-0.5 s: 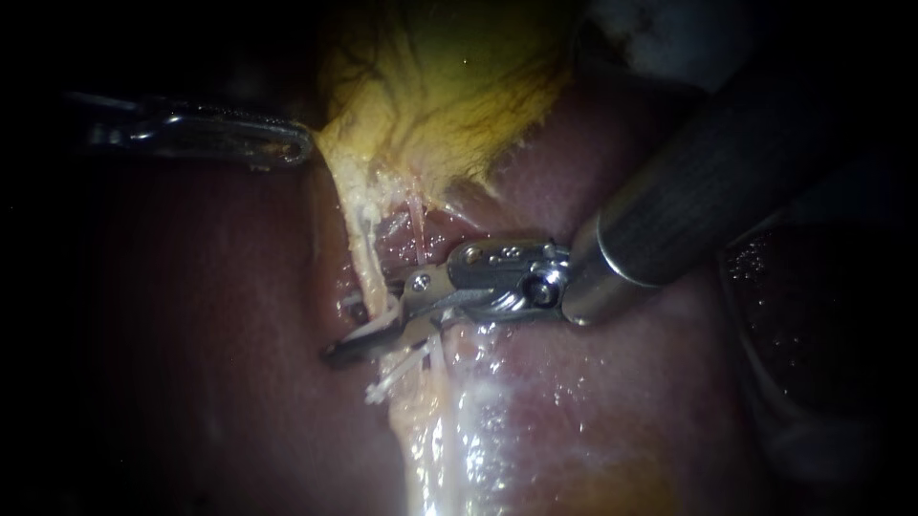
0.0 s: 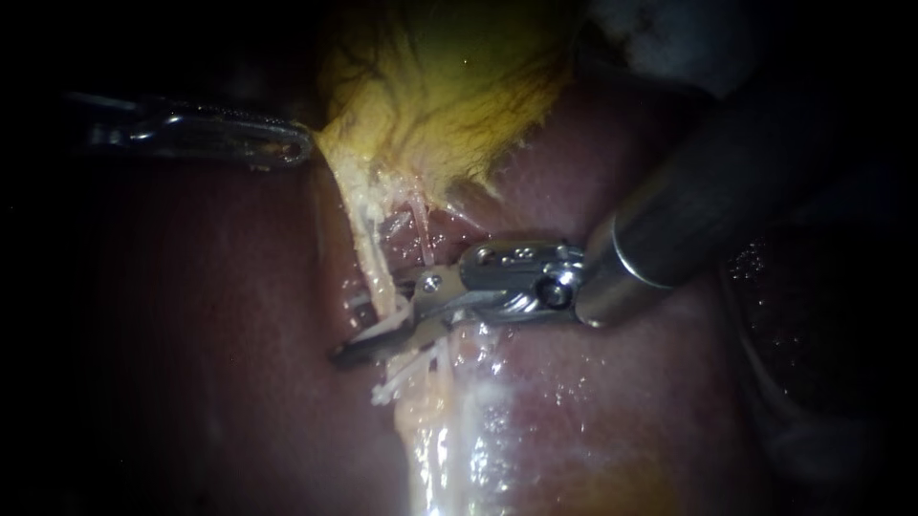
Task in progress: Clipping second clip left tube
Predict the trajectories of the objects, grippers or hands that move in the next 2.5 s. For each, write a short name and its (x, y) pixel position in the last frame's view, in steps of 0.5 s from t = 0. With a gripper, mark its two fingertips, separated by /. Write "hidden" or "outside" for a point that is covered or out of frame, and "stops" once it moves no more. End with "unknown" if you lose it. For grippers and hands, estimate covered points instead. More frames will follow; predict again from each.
white surgical clip: (377, 320) (384, 337) (386, 349) (393, 366) (386, 377) (385, 379)
right clip applier: (330, 358)/(350, 305) (351, 382)/(353, 317) (363, 396)/(346, 338) (373, 413)/(351, 358) (365, 419)/(344, 376) (353, 412)/(343, 387)

